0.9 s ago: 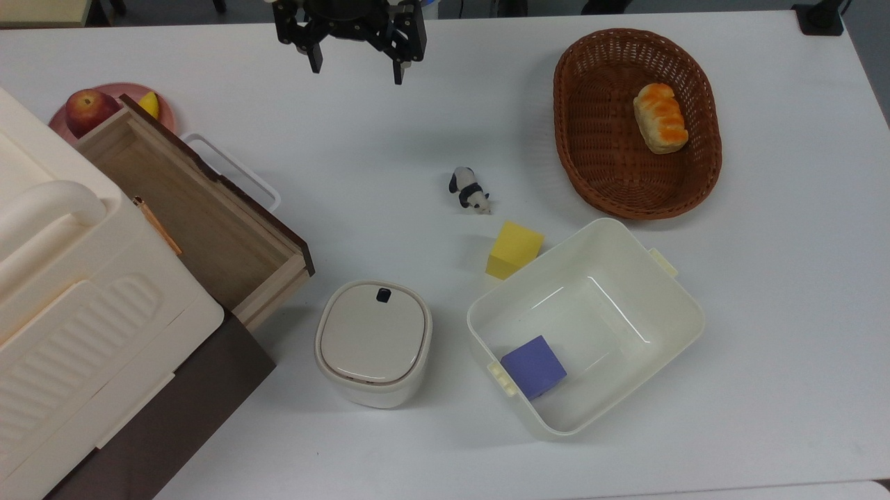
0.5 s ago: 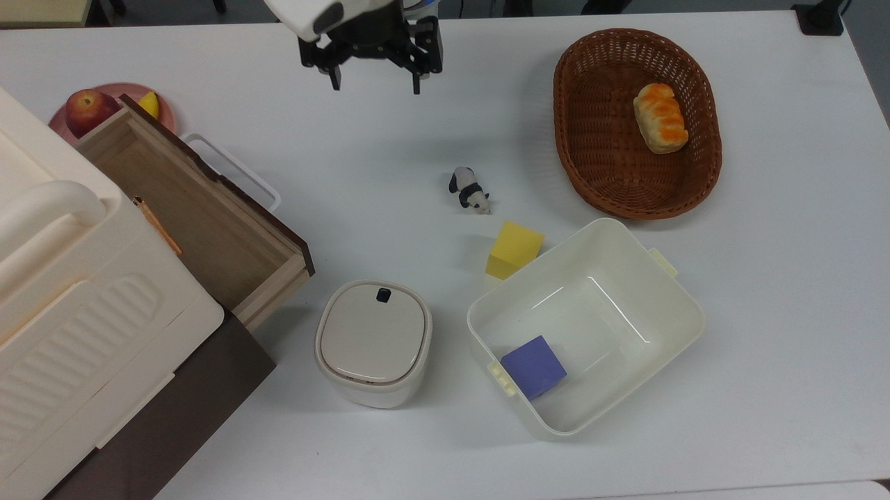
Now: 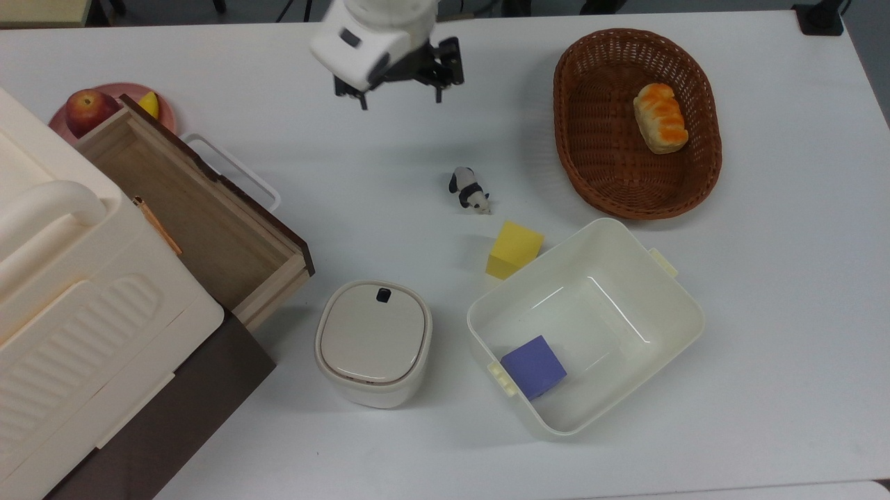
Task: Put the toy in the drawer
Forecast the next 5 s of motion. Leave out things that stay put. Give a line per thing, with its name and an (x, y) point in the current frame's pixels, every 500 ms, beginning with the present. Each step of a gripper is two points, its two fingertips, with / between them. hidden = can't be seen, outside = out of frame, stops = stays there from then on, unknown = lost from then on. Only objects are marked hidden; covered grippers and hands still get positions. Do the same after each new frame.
black and white panda toy: (470, 190) (470, 190) (470, 190) (474, 190) (444, 173) (321, 158) (163, 152) (178, 210) stops
gripper: (366, 105)/(434, 98) (411, 149)/(469, 137) (437, 179)/(486, 166) (443, 184)/(475, 176) (425, 167)/(446, 163) (290, 143)/(317, 141) (141, 137)/(168, 139) (146, 185)/(176, 187) (124, 151)/(197, 157) (223, 56)/(300, 53) (305, 64)/(381, 67)

